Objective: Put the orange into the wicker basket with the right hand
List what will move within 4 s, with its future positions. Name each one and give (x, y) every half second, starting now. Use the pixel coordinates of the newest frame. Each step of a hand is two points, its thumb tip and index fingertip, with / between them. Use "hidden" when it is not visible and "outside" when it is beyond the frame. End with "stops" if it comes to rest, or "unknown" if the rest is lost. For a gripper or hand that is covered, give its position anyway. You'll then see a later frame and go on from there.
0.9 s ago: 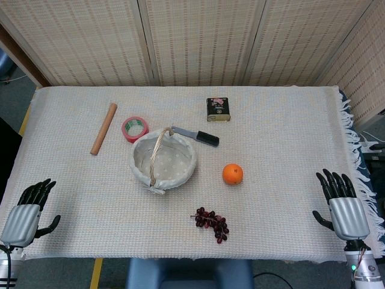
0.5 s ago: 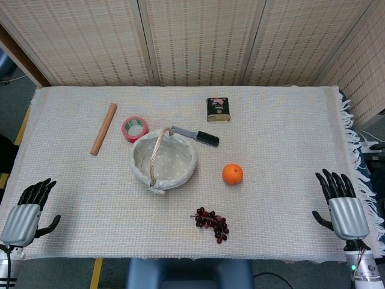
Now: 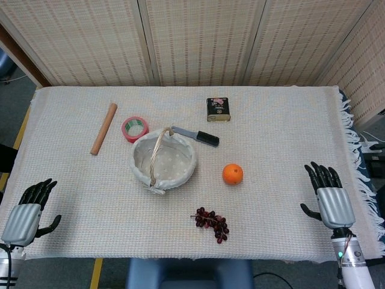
orange: (233, 174) (233, 174) (233, 174) (229, 180) (212, 168) (194, 161) (183, 161) (174, 160) (164, 157)
right robot hand: (302, 205)/(305, 166) (258, 197)/(258, 161) (229, 191)/(228, 158) (220, 188)/(220, 160) (203, 176)/(203, 151) (185, 170)/(184, 148) (175, 170)/(173, 150) (177, 169)/(174, 132) (194, 171)/(189, 133)

